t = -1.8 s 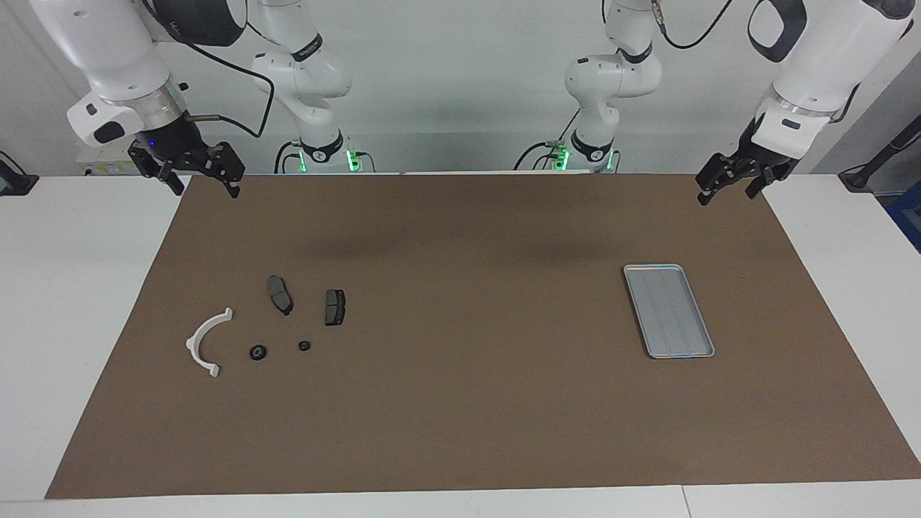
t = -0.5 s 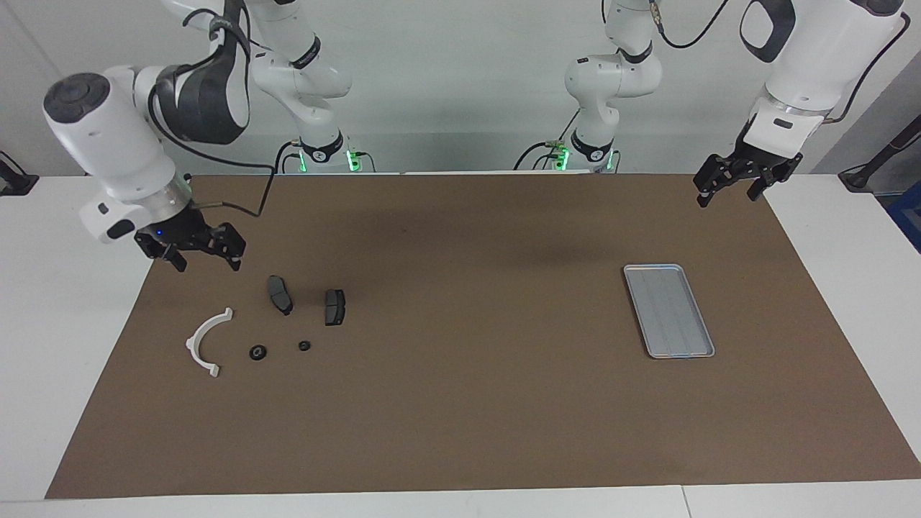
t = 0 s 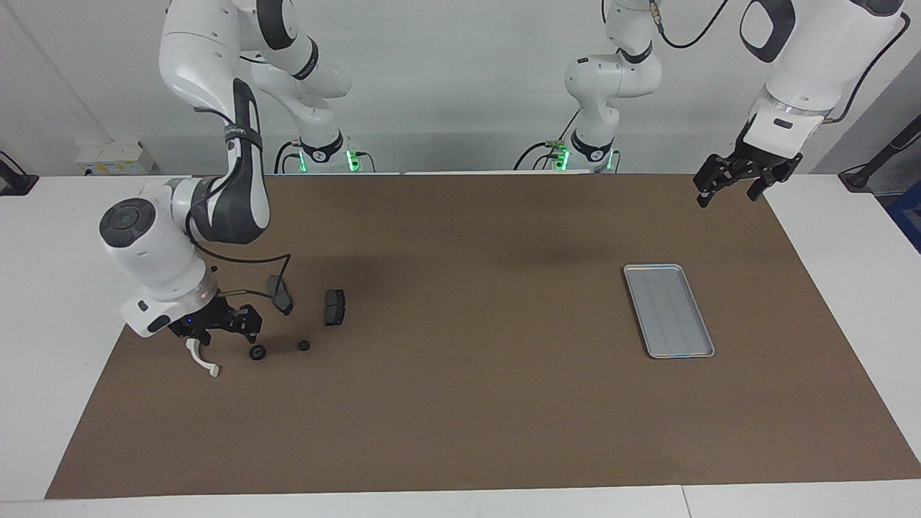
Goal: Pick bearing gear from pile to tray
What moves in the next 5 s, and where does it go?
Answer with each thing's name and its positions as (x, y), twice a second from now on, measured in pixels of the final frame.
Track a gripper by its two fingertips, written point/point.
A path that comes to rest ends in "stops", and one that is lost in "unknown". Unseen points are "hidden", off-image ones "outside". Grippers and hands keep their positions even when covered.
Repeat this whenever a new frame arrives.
larger black bearing gear: (258, 353) (258, 353) (258, 353) (258, 353) (258, 353) (257, 352) (262, 320) (366, 281) (464, 277) (483, 303) (482, 311)
robot's left gripper: (705, 203)/(752, 196) (707, 203)/(753, 196) (705, 203)/(752, 196) (705, 204)/(751, 197) (702, 205)/(747, 198) (700, 205)/(745, 198) (700, 206)/(745, 199) (697, 209)/(741, 202) (692, 215)/(734, 206) (671, 223)/(712, 213) (656, 230)/(696, 220)
robot's right gripper: (209, 342)/(252, 340) (229, 369)/(268, 366) (235, 367)/(274, 362) (229, 356)/(269, 350) (235, 354)/(273, 349) (249, 354)/(264, 351) (238, 325)/(255, 323) (369, 272)/(387, 272) (459, 280)/(474, 280) (475, 304)/(490, 304) (478, 313)/(492, 313)

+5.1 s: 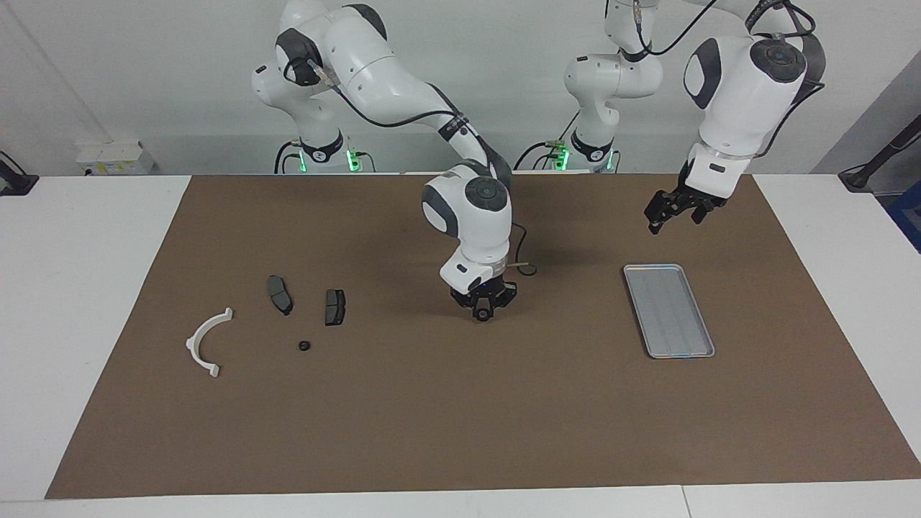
larger black bearing gear: (482, 314) (481, 316) (481, 317) (481, 317) (481, 317) (481, 317) (481, 317) (479, 317) (520, 317) (615, 286) (676, 285)
smaller black bearing gear: (304, 345) (304, 345) (304, 345) (304, 345) (304, 345) (304, 345) (303, 344) (288, 317) (321, 307) (404, 283) (473, 281)
robot's left gripper: (656, 231)/(695, 221) (653, 235)/(691, 223) (581, 252)/(618, 240) (494, 288)/(531, 274) (481, 318)/(515, 302) (465, 319)/(498, 303) (464, 322)/(494, 307) (474, 321)/(486, 315) (516, 323)/(528, 315) (615, 289)/(628, 284) (673, 288)/(687, 284)
robot's right gripper: (475, 315)/(490, 315) (465, 316)/(489, 317) (357, 326)/(401, 325) (278, 350)/(315, 344) (281, 343)/(316, 336) (287, 343)/(320, 336) (301, 340)/(309, 338) (284, 310)/(292, 309) (318, 300)/(326, 299) (408, 270)/(415, 270) (470, 275)/(477, 275)

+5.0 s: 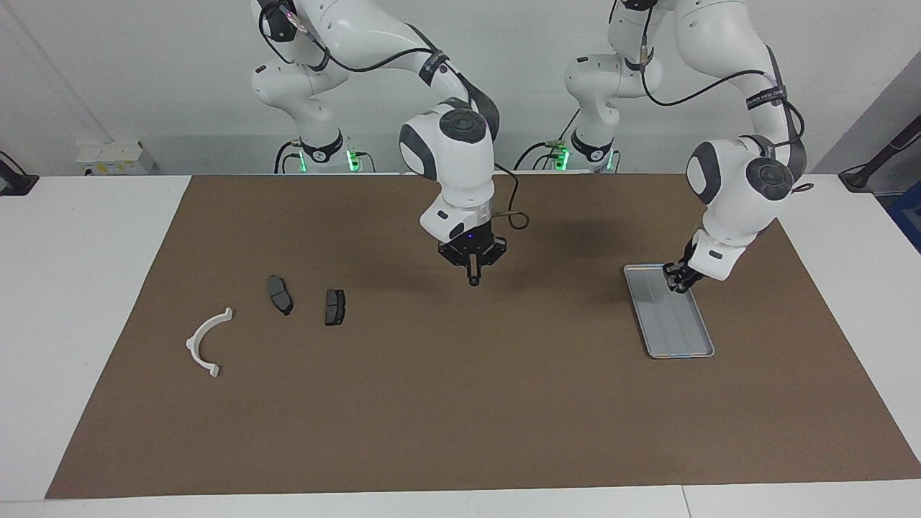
larger black bearing gear: (676, 285) (663, 282) (658, 285) stops
smaller black bearing gear: (473, 281) (485, 300) (486, 308) (486, 312) stops
robot's left gripper: (673, 288)/(687, 284) (659, 285)/(672, 282) (652, 288)/(664, 284) (652, 289)/(664, 286) (647, 289)/(666, 284) (651, 288)/(686, 280) (560, 290)/(595, 278) (472, 308)/(505, 291) (480, 318)/(508, 303) (477, 323)/(500, 311) (482, 320)/(490, 316)
robot's right gripper: (470, 275)/(477, 275) (482, 295)/(488, 295) (484, 306)/(490, 306) (474, 306)/(495, 305) (430, 305)/(474, 306) (268, 332)/(317, 323) (205, 240)/(260, 233) (203, 208)/(255, 203) stops

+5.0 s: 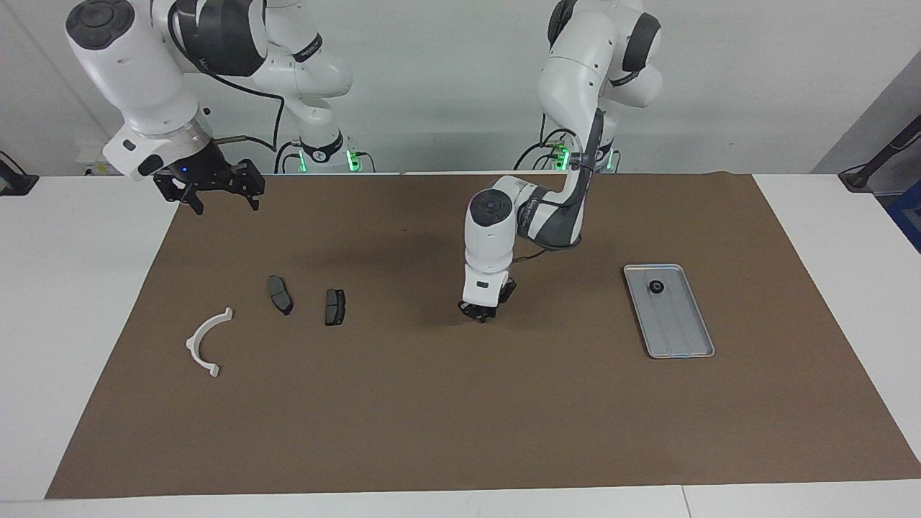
smaller black bearing gear: (482, 317) (536, 311) (618, 303) (674, 308) (678, 319) stops
robot's left gripper: (482, 320)/(490, 316) (525, 318)/(532, 313) (638, 300)/(646, 296) (675, 311)/(684, 308) (679, 322)/(687, 319) (674, 323)/(682, 320) (665, 324)/(692, 313) (687, 281)/(721, 269) (695, 209)/(732, 198) (694, 210)/(735, 204) (695, 223)/(736, 217)

